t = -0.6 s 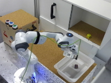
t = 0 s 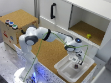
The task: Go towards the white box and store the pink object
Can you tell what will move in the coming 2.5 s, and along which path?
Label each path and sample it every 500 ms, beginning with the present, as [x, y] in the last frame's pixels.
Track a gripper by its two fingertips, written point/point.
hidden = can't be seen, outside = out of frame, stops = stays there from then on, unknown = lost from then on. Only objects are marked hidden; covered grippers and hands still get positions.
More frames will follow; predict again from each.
gripper: [77, 60]/[74, 58] [78, 60]/[75, 59] [78, 59]/[74, 57] [79, 58]/[73, 55] [76, 53]/[69, 50] [67, 47]/[61, 45]

